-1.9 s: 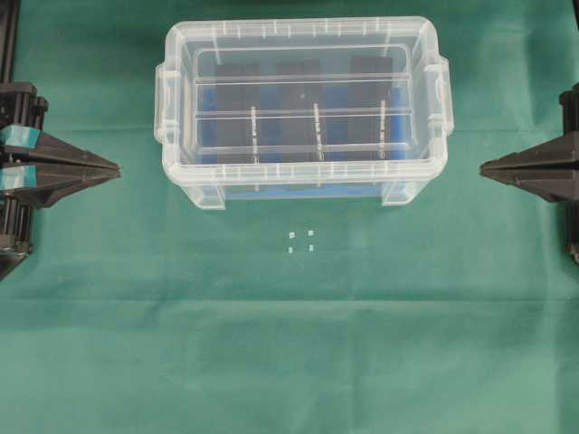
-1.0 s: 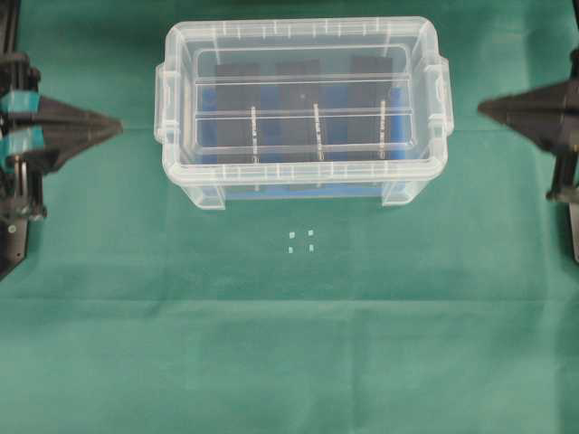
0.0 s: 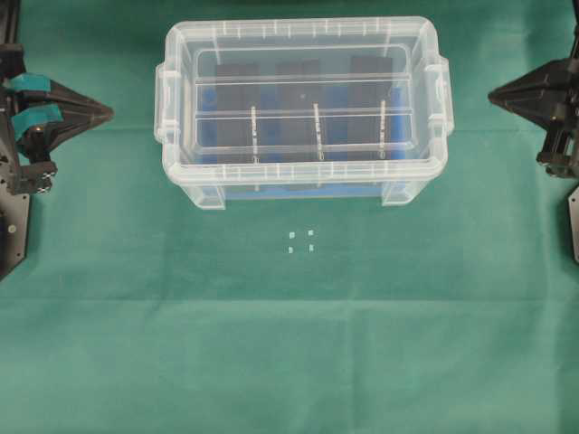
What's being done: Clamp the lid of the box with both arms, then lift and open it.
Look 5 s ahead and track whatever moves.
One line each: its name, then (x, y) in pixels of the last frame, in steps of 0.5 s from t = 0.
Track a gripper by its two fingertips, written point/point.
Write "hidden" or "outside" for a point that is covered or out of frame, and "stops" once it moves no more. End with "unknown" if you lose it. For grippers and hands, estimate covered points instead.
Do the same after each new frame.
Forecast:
robot's left gripper: (111, 100)/(111, 101) (85, 121)/(85, 122) (88, 125)/(88, 125) (85, 129)/(85, 130) (77, 133)/(77, 134) (98, 129)/(98, 130) (146, 111)/(146, 111) (166, 103)/(166, 104) (169, 101)/(169, 102) stops
robot's right gripper: (499, 88)/(500, 85) (513, 124)/(514, 122) (512, 121)/(513, 119) (520, 116)/(521, 113) (517, 115)/(518, 112) (508, 112)/(508, 109) (476, 101)/(477, 98) (447, 98)/(448, 96) (443, 99)/(444, 97) (443, 98)/(443, 95) (445, 89)/(445, 87)

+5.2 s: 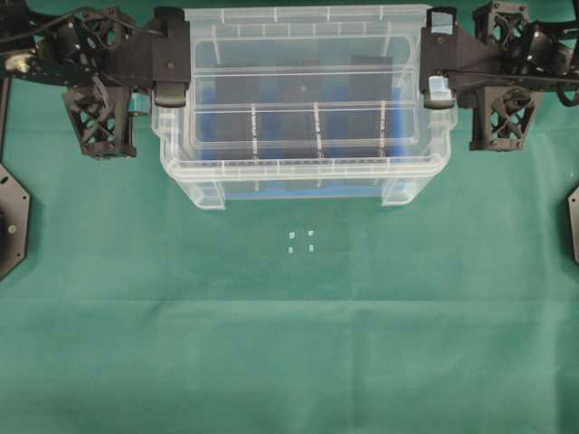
clear plastic lid: (304, 89) (310, 77) (308, 74) (307, 81) (307, 123) (303, 184) (296, 243) (293, 266) (294, 276) (298, 292) (295, 293)
robot's left gripper: (165, 95)/(165, 96) (163, 82)/(163, 83) (158, 84)/(158, 85) (155, 86)/(155, 87) (156, 129)/(156, 130) (147, 195)/(147, 196) (138, 248)/(138, 249) (138, 266)/(138, 267) (151, 278)/(151, 279) (170, 288)/(170, 289) (170, 289)/(170, 290)
robot's right gripper: (447, 85)/(448, 83) (457, 70)/(457, 67) (459, 60)/(460, 57) (460, 65)/(460, 62) (467, 102)/(468, 99) (467, 161)/(468, 158) (459, 227)/(460, 224) (453, 240)/(454, 237) (441, 255)/(441, 253) (428, 275)/(429, 273) (419, 278)/(420, 275)

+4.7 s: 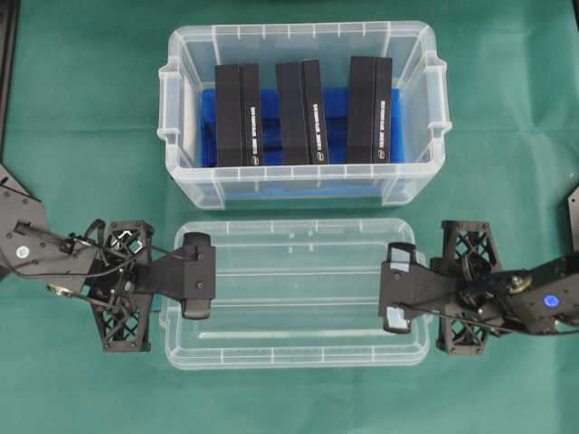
robot's left gripper: (171, 289)/(171, 290) (170, 289)/(170, 289) (133, 292)/(133, 293) (114, 297)/(114, 298) (130, 343)/(130, 344) (144, 329)/(143, 330) (159, 232)/(159, 233) (144, 130)/(144, 131) (125, 85)/(125, 86) (141, 116)/(141, 117) (142, 113)/(142, 115)
robot's right gripper: (422, 276)/(423, 273) (419, 278)/(420, 275) (453, 274)/(454, 272) (472, 273)/(472, 270) (453, 302)/(454, 300) (437, 282)/(437, 279) (448, 158)/(449, 154) (494, 44)/(496, 41) (508, 21)/(510, 18) (488, 58)/(490, 55) (485, 66)/(487, 63)

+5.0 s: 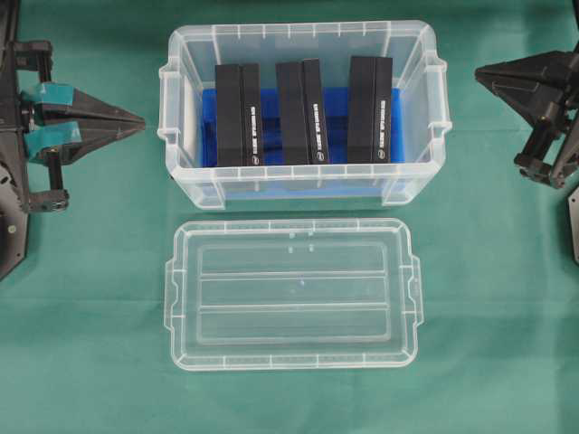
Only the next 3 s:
robot's left gripper: (142, 113)/(142, 115) (142, 113)/(142, 114) (143, 128)/(143, 129) stops
robot's right gripper: (485, 66)/(487, 63) (485, 66)/(486, 63) (477, 76)/(478, 73) (474, 79)/(475, 76) stops

